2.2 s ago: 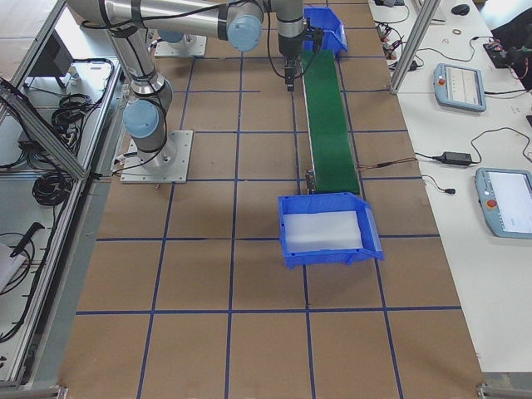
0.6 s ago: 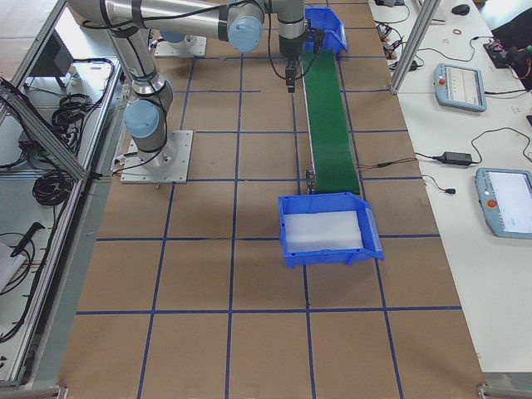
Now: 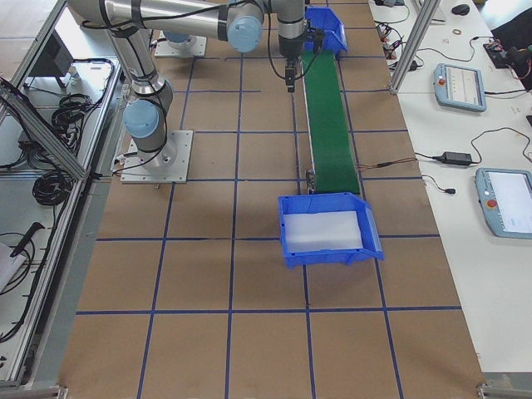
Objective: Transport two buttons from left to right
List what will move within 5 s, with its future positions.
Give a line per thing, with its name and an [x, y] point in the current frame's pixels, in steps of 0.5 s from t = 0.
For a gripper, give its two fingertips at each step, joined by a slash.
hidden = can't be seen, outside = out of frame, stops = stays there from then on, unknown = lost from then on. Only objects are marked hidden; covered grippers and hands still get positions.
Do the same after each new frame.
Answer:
robot's left gripper: outside/[304, 9] [303, 13]/[304, 23] [302, 19]/[303, 28] [303, 21]/[304, 27] [305, 12]/[307, 16] [312, 6]/[313, 11] [313, 20]/[314, 24] [314, 32]/[316, 36] [316, 40]/[318, 45] [317, 41]/[319, 45] [320, 29]/[323, 38]

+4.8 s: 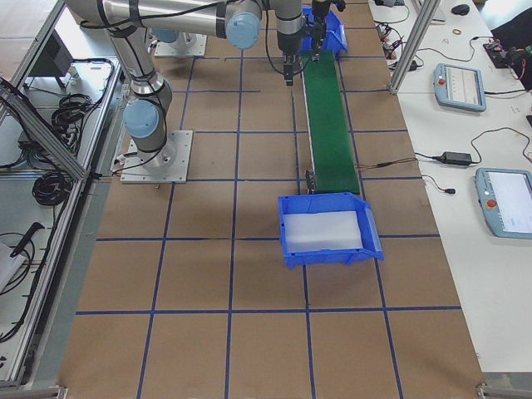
yellow push button: [316, 55] [316, 56] [317, 57] [318, 58] [318, 60] [318, 62] [318, 64] [318, 66] [319, 68] [319, 70] [319, 72]
robot's left gripper: [318, 35]/[321, 43] [322, 20]/[326, 30] [322, 12]/[327, 22] [323, 11]/[326, 20] [327, 17]/[330, 26] [330, 24]/[332, 32] [331, 26]/[334, 35] [330, 29]/[333, 37] [329, 31]/[333, 39] [330, 33]/[332, 37] [328, 15]/[329, 19]

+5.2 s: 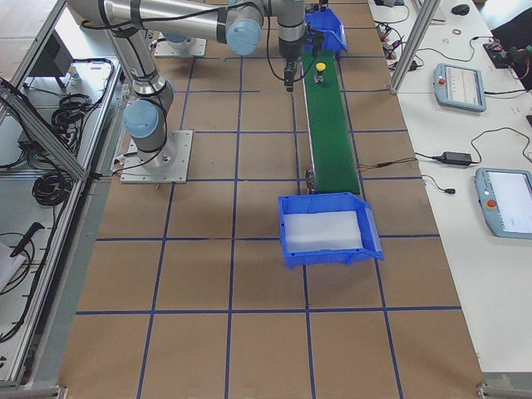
yellow push button: [319, 73] [320, 75] [320, 78] [321, 80] [321, 82] [321, 84] [322, 85] [322, 88] [322, 90] [322, 92] [323, 95]
red push button: hidden hidden hidden hidden hidden hidden [327, 50] [325, 52] [324, 54] [322, 57] [326, 62]
robot's left gripper: [322, 6]/[324, 10] [319, 9]/[320, 13] [321, 23]/[322, 27] [325, 31]/[325, 35] [324, 37]/[323, 41] [325, 38]/[325, 43] [337, 41]/[336, 46] [334, 44]/[333, 49] [330, 45]/[329, 51] [330, 45]/[329, 50] [327, 37]/[326, 47]

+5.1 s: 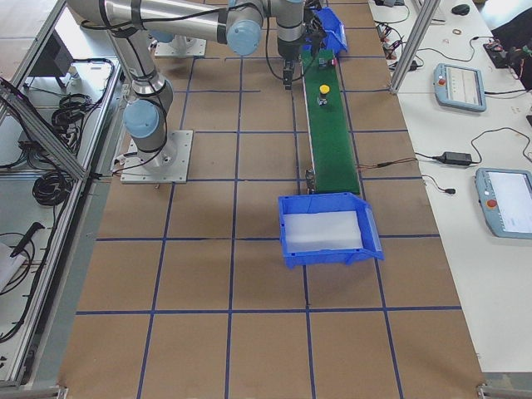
yellow push button: [323, 96] [324, 98] [324, 100] [324, 102] [324, 105] [324, 107] [325, 110] [325, 112] [326, 115] [325, 122] [320, 141]
robot's left gripper: [326, 36]/[325, 45] [311, 20]/[310, 30] outside/[283, 3] outside outside outside outside outside outside stops
robot's right gripper: [292, 69]/[289, 88] [301, 67]/[301, 85] [315, 71]/[316, 89] [321, 76]/[323, 93] [319, 84]/[320, 100] [320, 88]/[321, 105] [322, 92]/[324, 109] [325, 96]/[327, 112] [327, 110]/[329, 117] [326, 110]/[327, 118] [319, 135]/[321, 143]

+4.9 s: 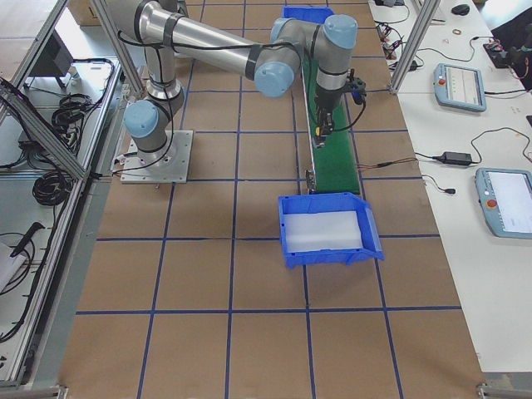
yellow push button: [320, 137] [317, 166] [316, 193] [321, 214] [322, 228] [318, 235] stops
robot's right gripper: [320, 129]/[322, 138] [313, 161]/[315, 171] [318, 186]/[320, 197] [324, 208]/[327, 218] [323, 227]/[326, 237] [318, 232]/[321, 242] [320, 233]/[322, 243] [324, 223]/[329, 243] [333, 194]/[342, 216] [336, 145]/[346, 165] [339, 98]/[347, 115]

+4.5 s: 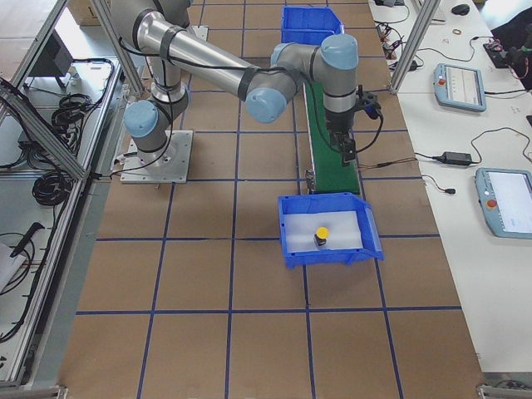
red push button: hidden hidden [333, 104] [334, 106] [334, 108] [334, 110] [335, 111] [335, 111] [333, 119] [327, 144] [324, 183]
robot's right gripper: [336, 145]/[346, 165] [339, 98]/[347, 115] [333, 86]/[335, 103] [329, 85]/[329, 101] [329, 92]/[329, 107] [332, 97]/[332, 113] [335, 101]/[335, 116] [334, 107]/[334, 117] [331, 109]/[331, 117] [320, 141]/[322, 151] [316, 183]/[319, 194]

